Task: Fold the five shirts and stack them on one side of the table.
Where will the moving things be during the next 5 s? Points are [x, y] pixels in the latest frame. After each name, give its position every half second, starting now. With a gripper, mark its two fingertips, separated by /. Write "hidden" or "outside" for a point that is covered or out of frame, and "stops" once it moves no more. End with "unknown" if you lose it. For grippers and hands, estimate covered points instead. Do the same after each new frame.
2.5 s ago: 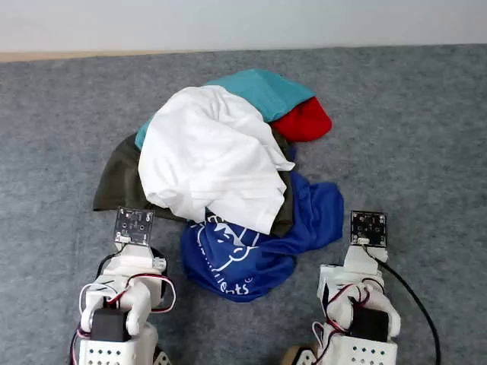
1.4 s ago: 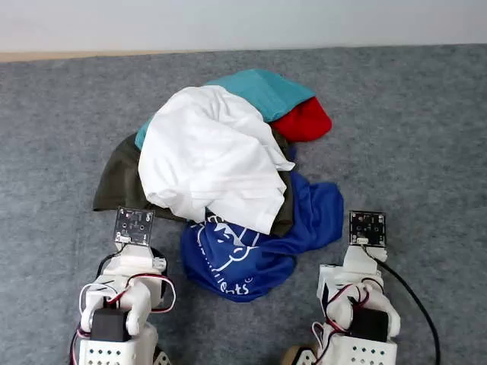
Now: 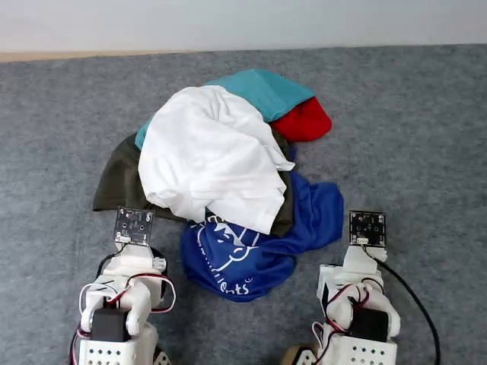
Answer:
left gripper: [139, 262]/[148, 264] [139, 262]/[148, 264] [135, 242]/[145, 243] [125, 231]/[136, 233] [120, 220]/[131, 222] [130, 209]/[141, 212] [140, 198]/[151, 202] [161, 188]/[173, 194] [188, 180]/[215, 199] [197, 173]/[241, 205] [202, 174]/[233, 194]
right gripper: [358, 268]/[348, 266] [358, 268]/[348, 266] [361, 268]/[352, 266] [361, 268]/[352, 266] [362, 264]/[352, 263] [366, 247]/[357, 246] [370, 229]/[361, 229] [380, 227]/[370, 226] [392, 240]/[382, 238] stops

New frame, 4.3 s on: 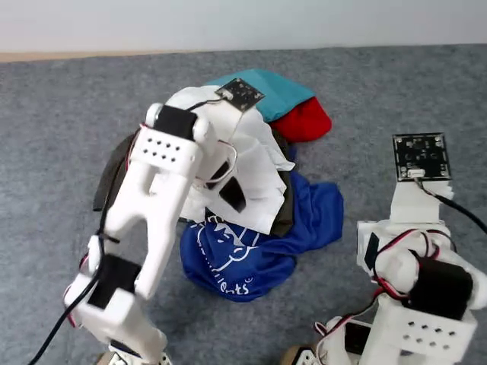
white shirt: [212, 157] [212, 157] [208, 153] [138, 135] [35, 159] [10, 182] [10, 205] [13, 209] [14, 209] [11, 224] [8, 246]
teal shirt: [232, 108] [232, 108] [231, 108] [208, 109] [118, 128] [87, 134] [79, 139] [71, 141] [69, 141] [46, 130] [25, 124]
red shirt: [263, 129] [263, 129] [263, 129] [232, 138] [139, 175] [111, 186] [112, 189] [109, 194] [104, 196] [52, 191] [17, 199]
dark olive shirt: [194, 179] [194, 179] [194, 179] [179, 174] [173, 172] [172, 172] [172, 172] [172, 172] [170, 172] [108, 170] [60, 169]
left gripper: [196, 176]/[242, 211] [198, 169]/[239, 195] [209, 182]/[224, 191] [126, 168]/[135, 172] [21, 192]/[23, 192] outside [47, 144]/[91, 144] [129, 154]/[178, 163] [164, 170]/[182, 176] [82, 172]/[93, 173] [17, 185]/[28, 183]

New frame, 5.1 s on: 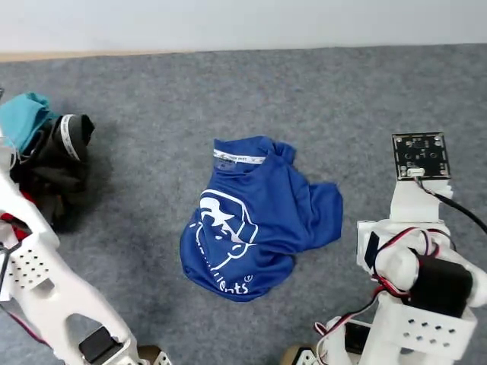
red shirt: [11, 202] [28, 187] stops
dark olive shirt: [52, 169] [86, 187] stops
blue printed shirt: [255, 221] [255, 221] [255, 221] [255, 221] [255, 221] [255, 220] [255, 218] [229, 204] [186, 207] [176, 211] [174, 213]
left gripper: [6, 188]/[17, 186] [0, 160]/[9, 144] [52, 144]/[96, 140] [135, 147]/[169, 149] [219, 149]/[243, 158] [241, 151]/[255, 159] [247, 154]/[253, 157] [177, 132]/[184, 134] [89, 189]/[97, 190] [76, 185]/[100, 187] [97, 160]/[136, 167]
right gripper: [395, 240]/[384, 238] [395, 240]/[384, 238] [393, 241]/[382, 240] [393, 241]/[382, 240] [393, 241]/[382, 240] [393, 241]/[382, 240] [393, 241]/[382, 240] [393, 241]/[382, 240] [380, 242]/[370, 242] [365, 246]/[355, 248] [353, 251]/[343, 253]

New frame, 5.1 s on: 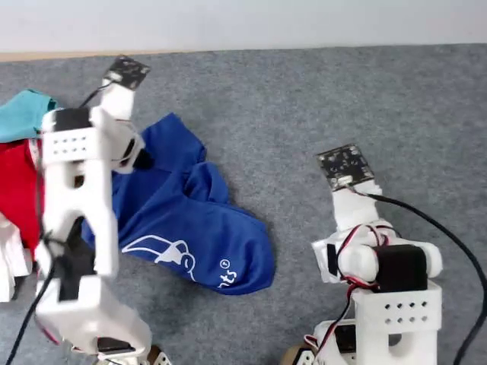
blue printed shirt: [174, 213] [174, 213] [174, 213] [174, 213] [174, 213] [174, 213] [174, 212] [171, 210] [161, 214] [151, 223] [145, 229]
left gripper: [113, 156]/[151, 164] [129, 148]/[162, 160] [133, 148]/[163, 161] [132, 156]/[161, 170] [136, 151]/[157, 161] [139, 146]/[153, 152] [135, 138]/[143, 141] [92, 165]/[100, 167] [39, 232]/[46, 235] [25, 271]/[33, 274] [21, 296]/[32, 301]
right gripper: [353, 252]/[343, 254] [370, 250]/[360, 251] [373, 250]/[363, 250] [373, 250]/[363, 250] [373, 250]/[363, 250] [373, 250]/[363, 250] [373, 250]/[363, 250] [361, 252]/[351, 253] [323, 259]/[314, 262] [274, 270]/[267, 275] [244, 273]/[239, 280]

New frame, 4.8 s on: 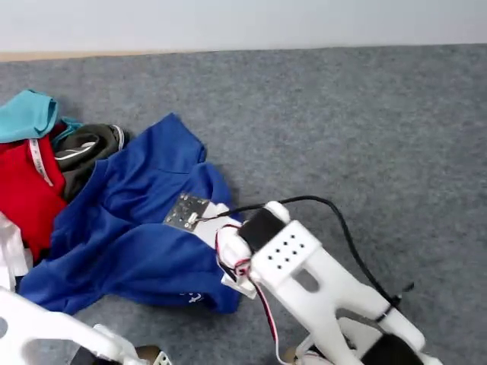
blue printed shirt: [145, 229] [145, 229] [145, 229] [146, 228] [149, 226] [154, 224] [158, 221] stops
left gripper: [17, 295]/[24, 298] [27, 298]/[44, 304] [39, 299]/[64, 308] [54, 293]/[73, 302] [65, 285]/[75, 292] [74, 267]/[90, 275] [83, 249]/[105, 258] [91, 242]/[119, 252] [96, 270]/[131, 283] [93, 275]/[126, 288] [84, 282]/[119, 296]
right gripper: [244, 277]/[239, 284] [245, 267]/[239, 274] [247, 257]/[241, 263] [252, 251]/[246, 258] [253, 251]/[247, 258] [259, 250]/[253, 256] [266, 249]/[259, 255] [271, 249]/[265, 254] [277, 248]/[270, 254] [291, 241]/[284, 246] [291, 241]/[284, 246]

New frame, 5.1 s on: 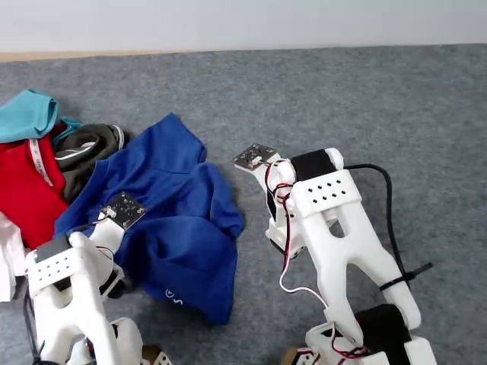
blue printed shirt: [161, 219] [161, 219] [160, 218] [157, 215] [154, 213] [152, 213] [149, 212] [146, 213] [145, 213] [145, 211] [145, 206]
left gripper: [84, 284]/[119, 297] [78, 280]/[113, 291] [82, 280]/[111, 289] [89, 282]/[108, 289] [95, 284]/[105, 289] [65, 267]/[75, 271] [35, 251]/[44, 253] [18, 248]/[27, 250] [16, 252]/[25, 254] [21, 250]/[30, 252] [28, 240]/[37, 242]
right gripper: [291, 241]/[284, 246] [291, 241]/[284, 246] [291, 241]/[284, 246] [291, 241]/[284, 246] [291, 241]/[284, 246] [272, 247]/[265, 252] [253, 252]/[246, 259] [229, 262]/[221, 274] [207, 269]/[198, 286] [204, 252]/[195, 268] [220, 212]/[213, 223]

